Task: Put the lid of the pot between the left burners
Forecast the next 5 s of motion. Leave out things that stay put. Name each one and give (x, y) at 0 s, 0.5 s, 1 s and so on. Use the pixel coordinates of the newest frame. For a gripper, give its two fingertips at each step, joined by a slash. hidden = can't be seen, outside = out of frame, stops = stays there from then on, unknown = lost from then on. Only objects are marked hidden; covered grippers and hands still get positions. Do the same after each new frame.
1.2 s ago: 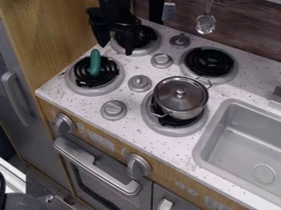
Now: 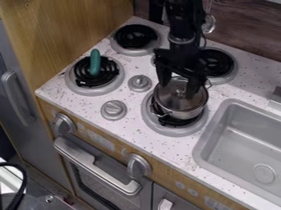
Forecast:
steel pot lid: (180, 94) (181, 94) (182, 94) (182, 94) (180, 94) (176, 93) (173, 90) (149, 52) (137, 57) (136, 60) (135, 63)
robot gripper: (164, 86)/(189, 97) (169, 85)/(195, 96) (174, 83)/(200, 95) (168, 85)/(194, 96) (161, 89)/(184, 97) (167, 93)/(180, 97) (166, 91)/(175, 94) (143, 53)/(153, 56) (132, 58)/(140, 61) (121, 52)/(136, 55) (109, 45)/(131, 50)

